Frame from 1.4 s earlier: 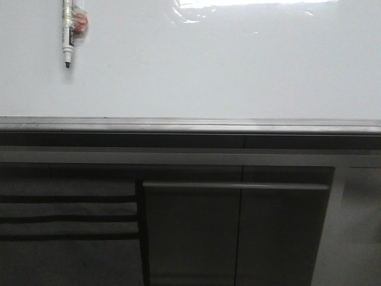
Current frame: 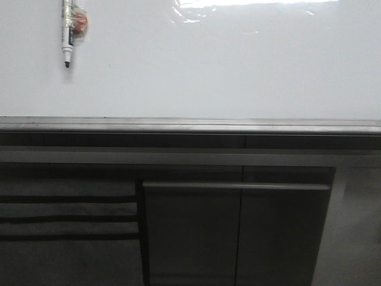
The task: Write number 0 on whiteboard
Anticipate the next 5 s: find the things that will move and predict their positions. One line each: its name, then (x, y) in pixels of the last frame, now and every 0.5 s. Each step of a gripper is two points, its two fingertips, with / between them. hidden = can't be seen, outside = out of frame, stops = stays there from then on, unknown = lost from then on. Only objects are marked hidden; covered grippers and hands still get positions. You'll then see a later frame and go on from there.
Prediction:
marker with taped red magnet: (70, 27) (70, 27) (70, 27) (70, 27) (70, 27) (70, 27) (76, 27) (81, 13) (119, 15) (148, 23) (154, 21)
left gripper: outside outside outside outside outside (89, 45)/(50, 45) (85, 46)/(64, 45) (84, 35)/(69, 30) (104, 57)/(93, 38) (121, 78)/(114, 52) (125, 66)/(117, 42)
right gripper: outside outside outside outside outside outside outside outside (348, 30)/(357, 0) (285, 15)/(295, 0) (234, 8)/(240, 0)

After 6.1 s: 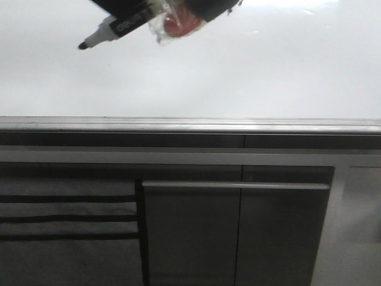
marker with taped red magnet: (164, 12) (220, 11) (276, 10) (288, 11) (266, 32) (255, 42) (263, 35) (262, 23) hidden hidden (60, 9)
left gripper: (131, 13)/(119, 6) outside outside outside outside outside outside outside outside outside (12, 63)/(40, 42)
right gripper: (199, 15)/(190, 0) (247, 14)/(242, 1) (294, 13)/(294, 2) (302, 12)/(303, 4) (277, 30)/(276, 22) (265, 38)/(264, 31) (276, 30)/(274, 23) (274, 18)/(273, 11) outside outside (122, 11)/(110, 0)

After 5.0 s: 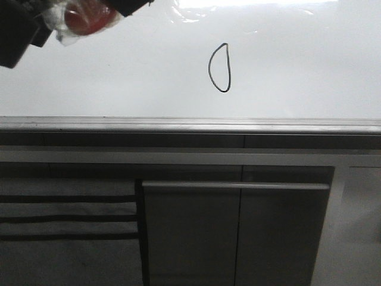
marker with taped red magnet: (60, 9) (57, 6) hidden hidden hidden (69, 22) (70, 31) stops
left gripper: (12, 63)/(40, 42) (21, 58)/(36, 48) (52, 17)/(48, 8) (39, 14)/(46, 0) (54, 30)/(52, 21) (75, 42)/(61, 39) (87, 31)/(65, 27) outside outside outside outside
right gripper: (122, 11)/(110, 0) (118, 7)/(107, 0) outside (362, 21)/(351, 3) (362, 25)/(350, 6) (361, 28)/(348, 8) (359, 24)/(346, 4) outside outside outside outside

